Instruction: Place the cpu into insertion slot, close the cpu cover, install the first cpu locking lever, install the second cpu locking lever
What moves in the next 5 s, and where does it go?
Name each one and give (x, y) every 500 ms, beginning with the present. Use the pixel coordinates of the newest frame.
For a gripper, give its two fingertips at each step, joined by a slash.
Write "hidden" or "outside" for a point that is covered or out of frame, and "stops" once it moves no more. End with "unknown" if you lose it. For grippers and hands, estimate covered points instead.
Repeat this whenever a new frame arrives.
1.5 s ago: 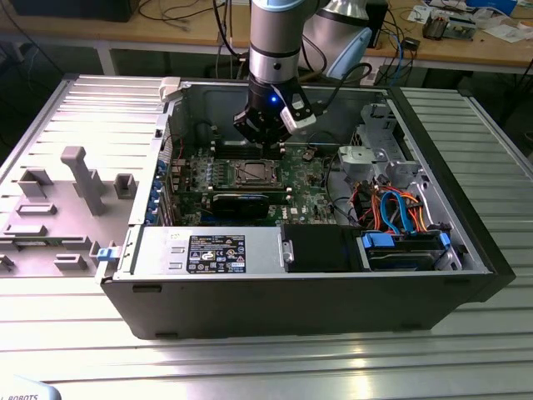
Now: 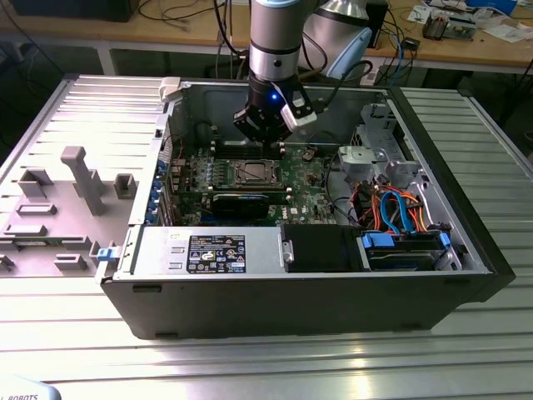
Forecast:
gripper: (265, 155)/(265, 155) (266, 162)/(266, 162) (266, 161)/(266, 161) (267, 163)/(266, 163) (267, 166)/(266, 166) (267, 167)/(267, 167) (267, 167)/(267, 167) (267, 167)/(267, 167) (265, 167)/(264, 167) (262, 171)/(262, 171) (262, 172)/(261, 172)

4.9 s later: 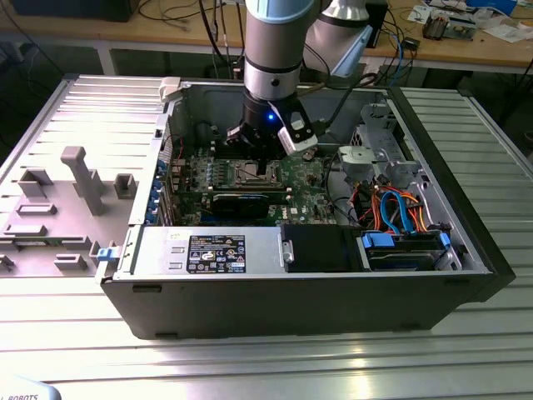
metal cpu locking lever: (266, 176) (266, 176) (266, 176) (264, 178) (262, 179) (260, 180) (258, 182) (255, 184) stops
gripper: (262, 172)/(261, 172) (262, 172)/(261, 172) (262, 171)/(261, 171) (261, 173)/(261, 173) (257, 175)/(257, 175) (252, 178)/(251, 178) (245, 179)/(245, 179) (239, 182)/(239, 182) (237, 186)/(237, 186) stops

